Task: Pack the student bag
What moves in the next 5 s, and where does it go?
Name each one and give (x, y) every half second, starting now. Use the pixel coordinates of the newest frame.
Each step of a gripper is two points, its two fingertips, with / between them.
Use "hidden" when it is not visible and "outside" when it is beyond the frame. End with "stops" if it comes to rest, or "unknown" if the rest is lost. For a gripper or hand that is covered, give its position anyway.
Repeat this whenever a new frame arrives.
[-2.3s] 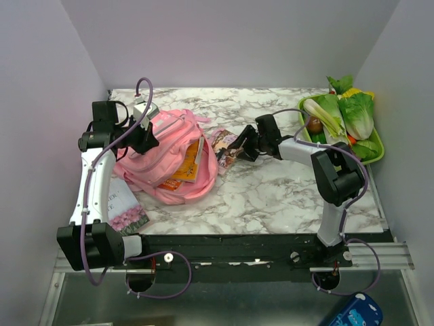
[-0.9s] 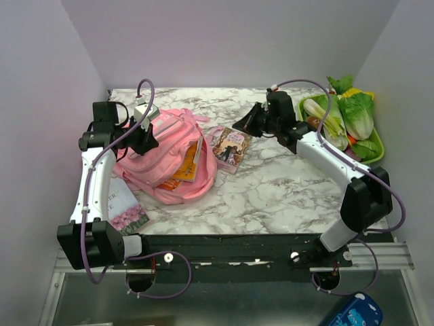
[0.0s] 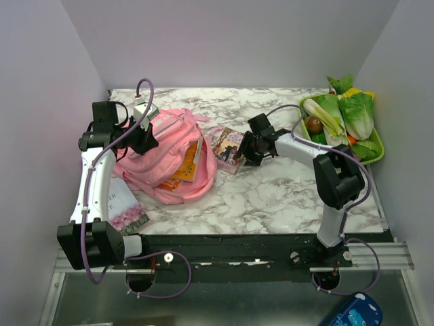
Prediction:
robot's left gripper: (158, 142)/(158, 142) (158, 142)/(158, 142) (157, 142)/(157, 142) (157, 143)/(157, 143) (147, 111)/(163, 123) (224, 130)/(233, 137) (223, 118)/(234, 122) (216, 137)/(227, 141) (221, 137)/(231, 142) (216, 141)/(226, 146) (223, 146)/(231, 150)
robot's right gripper: (234, 159)/(244, 164) (233, 161)/(238, 164) (236, 164)/(236, 164) (239, 150)/(239, 150) (243, 152)/(247, 155) (248, 152)/(260, 163) (253, 145)/(265, 156) (252, 148)/(264, 159) (251, 147)/(263, 159) (250, 147)/(262, 159) (247, 151)/(258, 163)

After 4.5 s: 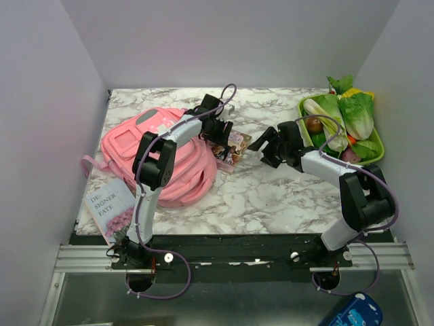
pink backpack: (159, 156) (159, 156) (159, 156) (159, 156) (159, 156) (159, 156) (159, 156) (160, 155) (163, 152) (171, 156) (171, 153)
small illustrated pink and brown book: (230, 149) (234, 152) (240, 156) (242, 157) (244, 155) (247, 152) (247, 157) (243, 157) (232, 161) (210, 151) hidden
robot's left gripper: (216, 141)/(226, 146) (223, 146)/(231, 150) (228, 155)/(234, 158) (229, 156)/(234, 159) (220, 139)/(229, 147) (177, 165)/(188, 181) (166, 153)/(179, 170) (169, 158)/(173, 163) (171, 134)/(171, 134) (177, 138)/(177, 138) (178, 139)/(178, 139)
robot's right gripper: (250, 147)/(262, 159) (247, 151)/(258, 163) (244, 151)/(251, 161) (247, 156)/(249, 158) (252, 158)/(252, 158) (254, 152)/(254, 152) (254, 158)/(254, 158) (251, 157)/(251, 157) (240, 163)/(240, 163) (217, 151)/(217, 151) (202, 150)/(213, 156)

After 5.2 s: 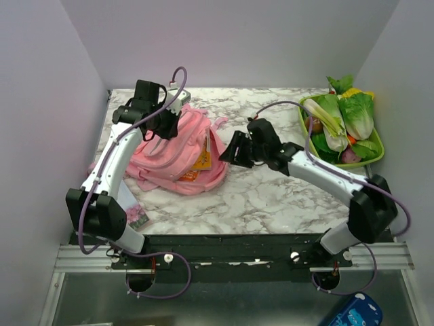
pink backpack: (171, 151) (168, 146) (168, 145) (167, 145) (167, 145) (167, 145) (167, 145) (167, 145) (167, 145) (167, 145) (176, 137)
white book with pink flowers: (117, 211) (117, 211) (117, 211) (117, 211) (115, 209) (113, 210) (113, 211) (114, 210) (117, 210) (127, 204) (140, 195)
robot's left gripper: (176, 133)/(176, 133) (123, 130)/(143, 138) (103, 153)/(124, 159) (112, 137)/(133, 144) (114, 137)/(134, 143) (112, 138)/(132, 145) (91, 159)/(112, 164) (81, 210)/(104, 211) (86, 221)/(107, 217) (105, 212)/(122, 210) (124, 192)/(139, 196)
robot's right gripper: (219, 159)/(230, 162) (195, 175)/(205, 172) (143, 207)/(152, 200) (135, 215)/(144, 207) (136, 223)/(143, 217) (142, 223)/(142, 223) (159, 194)/(159, 194) (162, 190)/(163, 189) (164, 191)/(165, 191) (166, 190)/(167, 190) (167, 191)/(173, 189)

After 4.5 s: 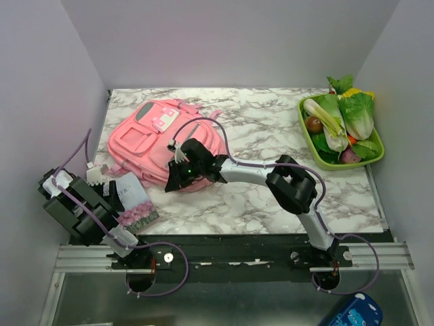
pink backpack: (167, 145) (176, 137) (182, 132) stops
white book with pink flowers: (128, 204) (141, 194) (157, 187) (182, 185) (203, 184) (216, 185) (216, 185) (216, 185) (219, 185) (251, 168) (264, 161)
robot's left gripper: (106, 210)/(123, 208) (125, 192)/(140, 196) (124, 193)/(140, 197) (91, 144)/(112, 149) (151, 137)/(166, 149) (174, 136)/(188, 149) (184, 137)/(197, 149) (183, 133)/(197, 146) (185, 132)/(199, 145) (193, 130)/(207, 145) (197, 131)/(209, 144)
robot's right gripper: (166, 190)/(168, 189) (167, 192)/(173, 189) (171, 193)/(171, 193) (168, 174)/(168, 174) (244, 152)/(244, 152) (232, 170)/(245, 152) (216, 190)/(219, 167) (216, 190)/(218, 167) (219, 187)/(220, 176) (254, 172)/(262, 163) (270, 162)/(280, 158)

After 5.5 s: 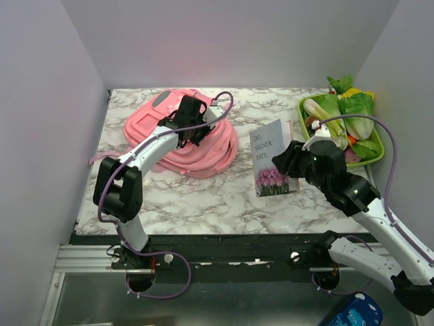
pink backpack: (182, 132) (185, 140) (188, 148) (193, 153) (195, 155) (197, 156) (197, 156) (203, 153) (214, 145) stops
white book with pink flowers: (274, 159) (249, 161) (223, 162) (214, 146) (207, 154) hidden hidden hidden hidden hidden hidden
robot's left gripper: (203, 137)/(203, 137) (196, 127)/(196, 127) (196, 131)/(196, 131) (200, 134)/(200, 134) (203, 136)/(203, 136) (204, 137)/(204, 137) (204, 137)/(204, 137) (215, 136)/(215, 136) (234, 131)/(234, 131) stops
robot's right gripper: (275, 158)/(286, 159) (254, 167)/(262, 170) (231, 158)/(236, 163) (222, 143)/(227, 149) (210, 147)/(223, 158) (230, 158)/(236, 161) (208, 158)/(215, 160) (247, 170)/(260, 173) (222, 195)/(237, 193) (213, 182)/(225, 180) (220, 179)/(223, 179)

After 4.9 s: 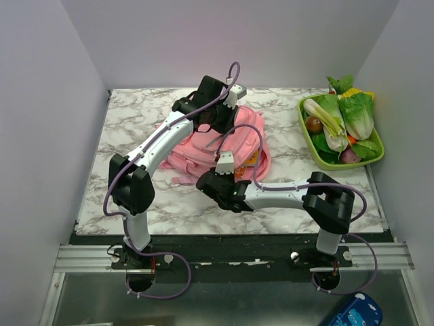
robot's left gripper: (234, 131)/(234, 131) (220, 131)/(229, 138) (205, 158)/(212, 169) (214, 162)/(220, 174) (217, 166)/(218, 169) (217, 167)/(217, 167) (213, 167)/(213, 167) (215, 163)/(215, 163) (218, 174)/(220, 181) (218, 170)/(220, 177) (213, 159)/(216, 172)
robot's right gripper: (217, 179)/(225, 179) (227, 183)/(227, 183) (228, 187)/(228, 187) (232, 189)/(232, 189) (231, 189)/(231, 189) (245, 183)/(245, 183) (263, 183)/(263, 183) (245, 189)/(255, 188) (238, 196)/(249, 192) stops

